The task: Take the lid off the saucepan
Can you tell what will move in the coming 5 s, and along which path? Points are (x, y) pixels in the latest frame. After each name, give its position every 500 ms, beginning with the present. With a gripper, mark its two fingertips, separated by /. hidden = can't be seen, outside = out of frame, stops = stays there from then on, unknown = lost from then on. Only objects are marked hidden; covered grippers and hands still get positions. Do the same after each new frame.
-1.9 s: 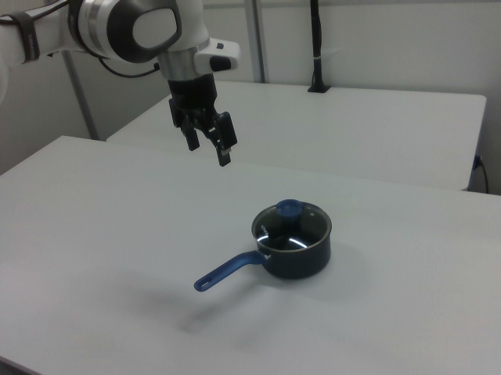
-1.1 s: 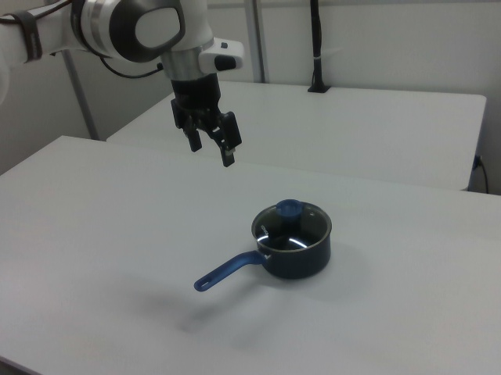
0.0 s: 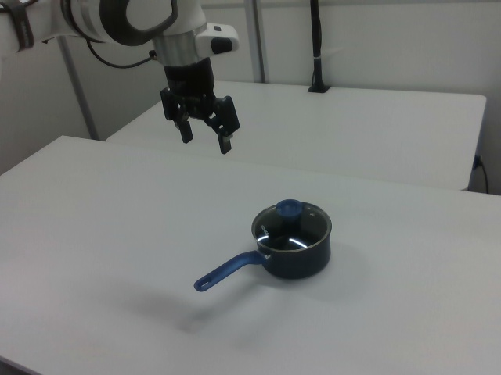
gripper: (226, 151)/(191, 142) (231, 155)/(197, 142) (275, 162)/(245, 142) (290, 175)/(269, 151) (294, 198)/(283, 172) (289, 209)/(279, 184) (288, 213)/(279, 189) (289, 215)/(280, 192) (289, 218)/(281, 197) (288, 221)/(280, 200) (287, 230)/(279, 211)

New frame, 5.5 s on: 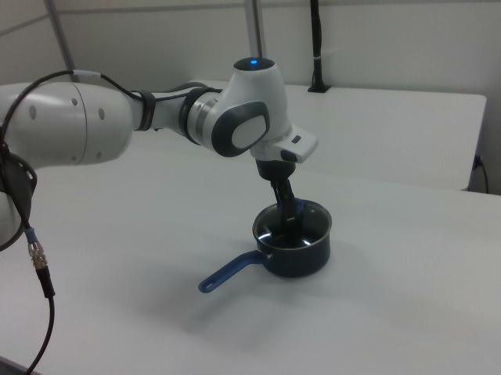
glass lid with blue knob: (292, 223) (294, 221) (297, 220) (278, 213) (255, 207) (225, 204) (202, 206) (188, 216) (178, 225) (178, 230) (177, 234)
gripper: (292, 225)/(284, 205) (293, 222)/(286, 203) (296, 216)/(290, 198) (291, 211)/(284, 194) (255, 197)/(247, 182) (223, 187)/(214, 174) (198, 204)/(188, 193) (190, 211)/(178, 201) (180, 219)/(169, 209) (180, 225)/(168, 216) (179, 228)/(167, 219)

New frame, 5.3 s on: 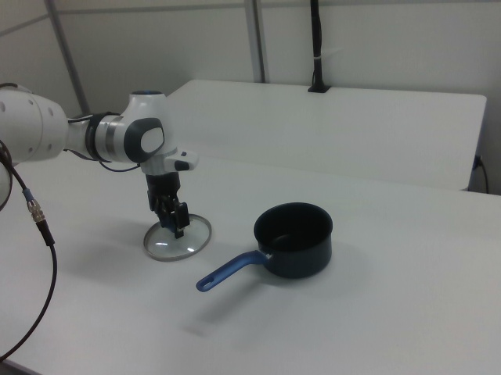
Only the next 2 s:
gripper: (180, 238)/(167, 230) (182, 238)/(166, 228) (173, 215)/(151, 205) (191, 176)/(162, 166) (195, 176)/(167, 165)

